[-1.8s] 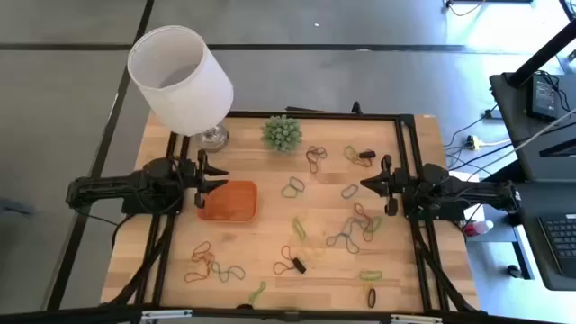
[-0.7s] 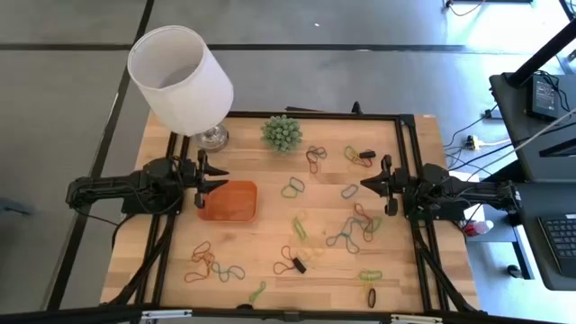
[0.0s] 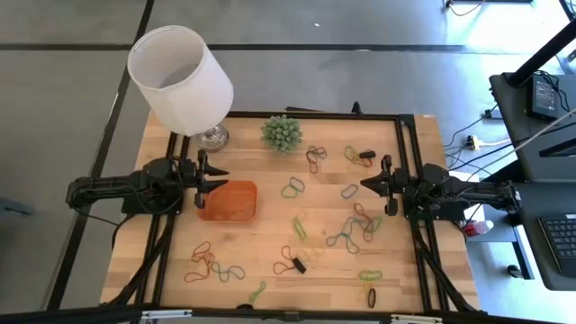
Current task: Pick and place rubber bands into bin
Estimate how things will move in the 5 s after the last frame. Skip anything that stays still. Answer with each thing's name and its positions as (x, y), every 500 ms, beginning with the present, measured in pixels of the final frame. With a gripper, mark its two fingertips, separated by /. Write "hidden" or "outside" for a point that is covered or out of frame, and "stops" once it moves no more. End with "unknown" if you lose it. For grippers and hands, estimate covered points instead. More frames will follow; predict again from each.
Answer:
robot's right gripper: (361, 184)/(361, 182) (361, 184)/(361, 182) (361, 184)/(361, 182) (361, 181)/(361, 181) (357, 173)/(357, 173) (348, 174)/(348, 173) (350, 190)/(350, 185) (349, 192)/(348, 189) (342, 184)/(342, 184) (301, 162)/(301, 162) (251, 178)/(251, 178)

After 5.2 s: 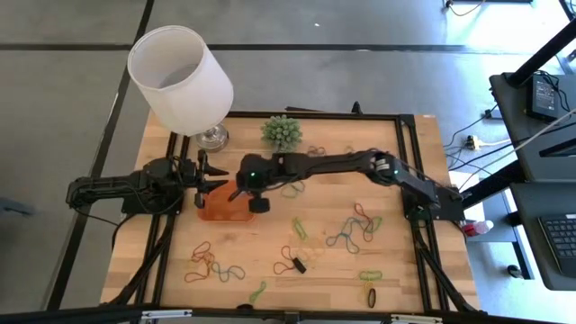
robot's left gripper: (229, 174)/(229, 181) (229, 174)/(229, 181) (229, 174)/(229, 181) (229, 174)/(229, 181) (229, 175)/(229, 181) (229, 175)/(229, 182) (229, 175)/(229, 182) (229, 172)/(229, 178) (229, 165)/(230, 172) (242, 181)/(243, 185) (232, 214)/(233, 214)
robot's right gripper: (241, 189)/(241, 189) (239, 196)/(239, 196) (238, 198)/(237, 193) (237, 195)/(237, 192) (252, 181)/(252, 181) (283, 174)/(283, 174) (318, 181)/(319, 181) (332, 190)/(332, 190) stops

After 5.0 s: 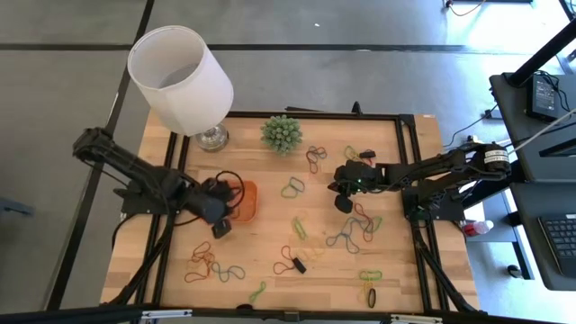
robot's left gripper: (232, 214)/(233, 214) (214, 231)/(214, 231) (206, 240)/(206, 241) (199, 241)/(204, 244) (201, 240)/(207, 244) (199, 241)/(202, 243) (199, 243)/(200, 245) (204, 245)/(206, 247) (202, 243)/(208, 247) (203, 245)/(203, 246) (204, 250)/(205, 250)

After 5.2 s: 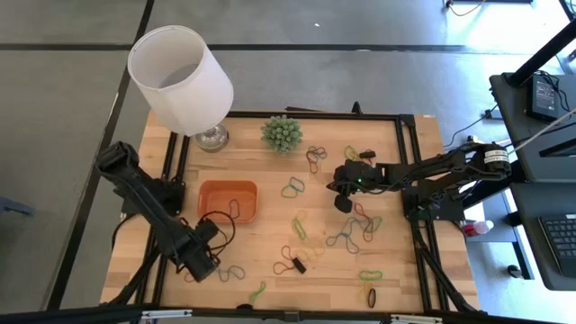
robot's left gripper: (201, 247)/(201, 247) (204, 242)/(204, 242) (211, 225)/(211, 225) (225, 194)/(225, 194) (230, 188)/(230, 189) (232, 200)/(232, 200) (229, 207)/(229, 207) (230, 207)/(231, 207) (230, 203)/(234, 206) (224, 200)/(227, 203) (228, 192)/(228, 192)

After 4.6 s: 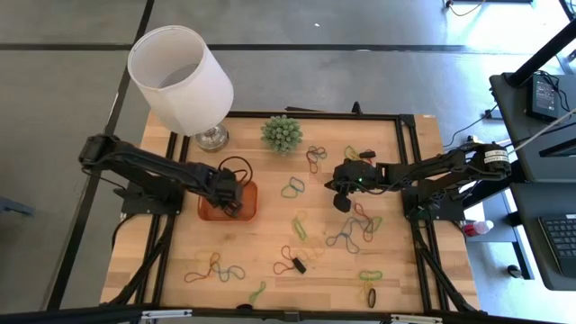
yellow rubber band: (357, 157) (357, 157) hidden hidden hidden hidden hidden hidden hidden (301, 163) (274, 170)
robot's left gripper: (224, 198)/(227, 201) (228, 190)/(228, 191) (227, 189)/(227, 189) (227, 182)/(227, 182) stops
robot's right gripper: (325, 187)/(325, 186) (324, 186)/(325, 186) (316, 173)/(316, 173) (330, 155)/(330, 154) (360, 163)/(365, 160) (362, 177)/(368, 174) (360, 167)/(361, 167) (357, 136)/(357, 136) (348, 140)/(348, 140) (312, 155)/(312, 155) (271, 165)/(271, 165)

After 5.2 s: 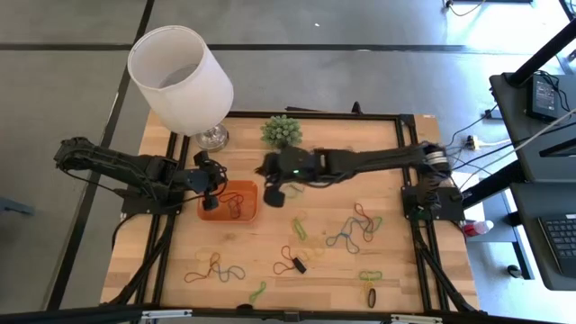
yellow rubber band: (256, 176) (235, 195) (235, 202) (237, 206) stops
robot's left gripper: (228, 180)/(228, 180) (228, 180)/(228, 180) (228, 180)/(228, 180) (228, 180)/(228, 180) (228, 180)/(228, 180) (228, 180)/(228, 180) (228, 180)/(228, 180) (228, 181)/(228, 181) (228, 185)/(228, 185) (234, 185)/(234, 185) (266, 172)/(266, 172)
robot's right gripper: (254, 174)/(254, 174) (236, 189)/(236, 189) (236, 198)/(236, 198) (241, 199)/(241, 199) (243, 201)/(243, 199) (243, 201)/(243, 199) (242, 202)/(243, 196) (240, 198)/(240, 191) (266, 183)/(266, 182) (318, 185)/(318, 185) (336, 180)/(336, 180)

